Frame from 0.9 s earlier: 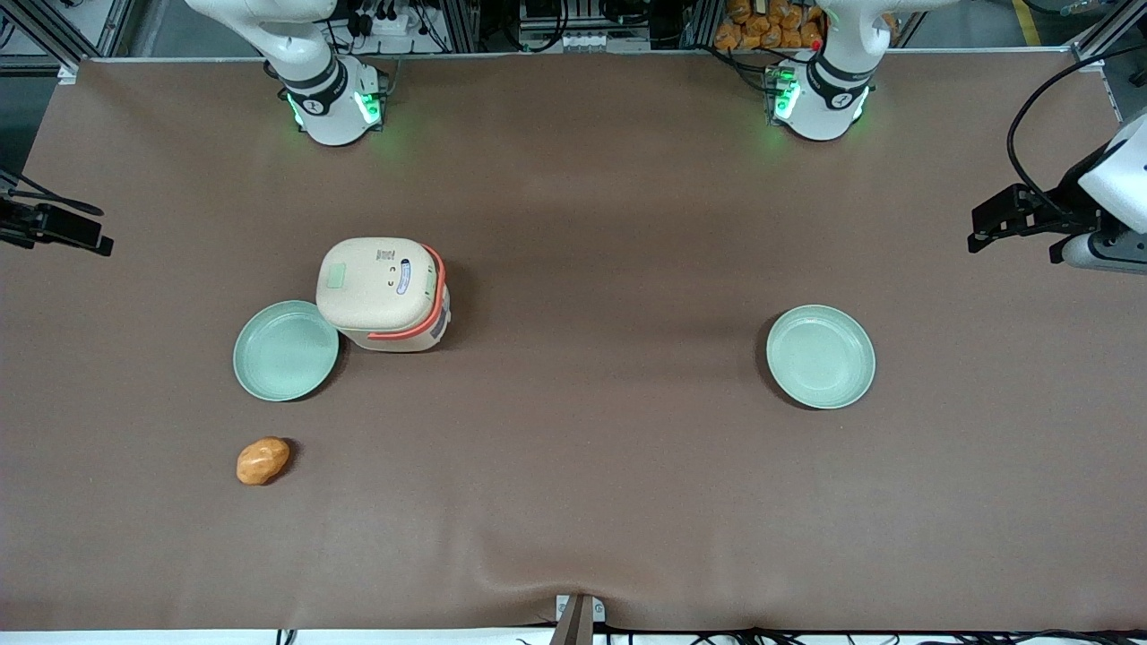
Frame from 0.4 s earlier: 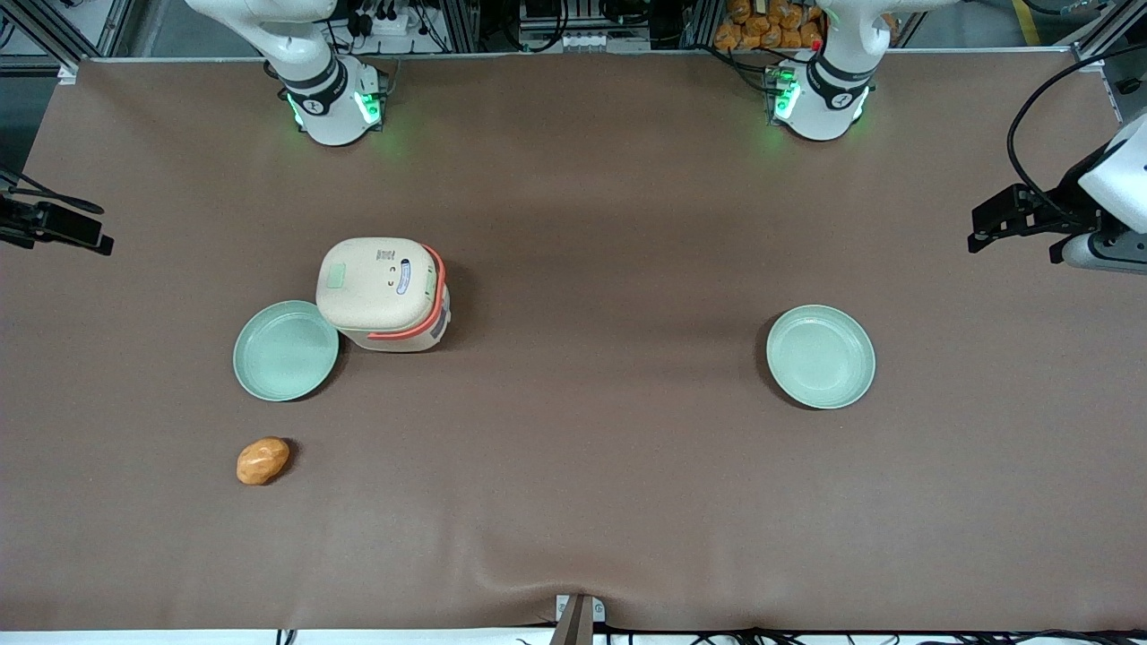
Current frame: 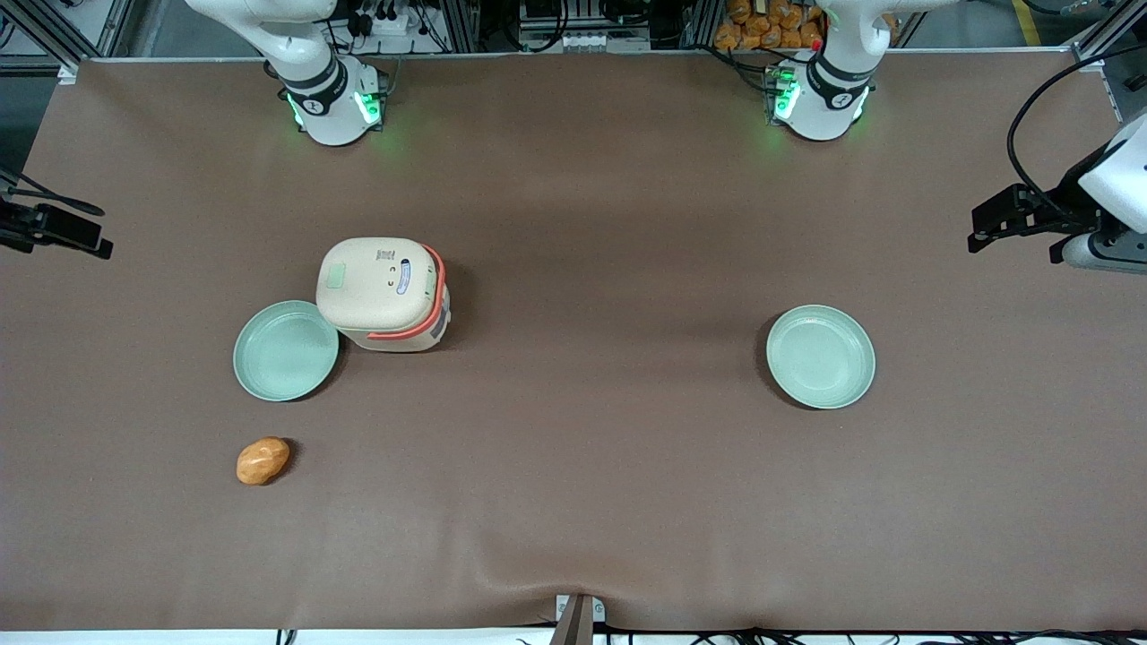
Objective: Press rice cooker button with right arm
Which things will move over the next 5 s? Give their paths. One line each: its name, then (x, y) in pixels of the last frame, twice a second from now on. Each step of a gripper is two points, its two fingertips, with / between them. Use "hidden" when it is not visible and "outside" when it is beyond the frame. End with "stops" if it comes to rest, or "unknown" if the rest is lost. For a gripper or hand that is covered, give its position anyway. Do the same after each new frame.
gripper: (38, 247)/(109, 252) (45, 265)/(118, 267) (129, 250)/(198, 246) (225, 243)/(273, 237) (293, 243)/(297, 242) (320, 248)/(321, 248) (329, 256)/(330, 256) (334, 263)/(334, 263) (336, 265)/(336, 265) (337, 267)/(338, 266) (300, 283)/(327, 278)

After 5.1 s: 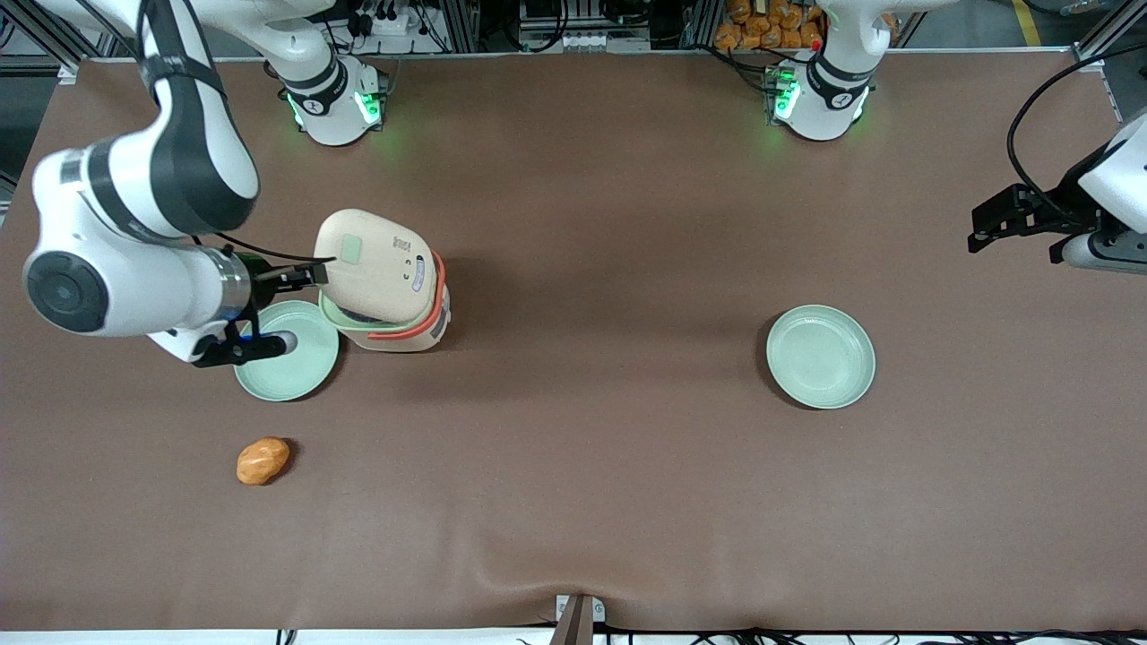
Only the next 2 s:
gripper: (288, 282)/(323, 276) (220, 264)/(283, 253) (97, 263)/(176, 261) (28, 246)/(106, 251) (10, 239)/(83, 242)

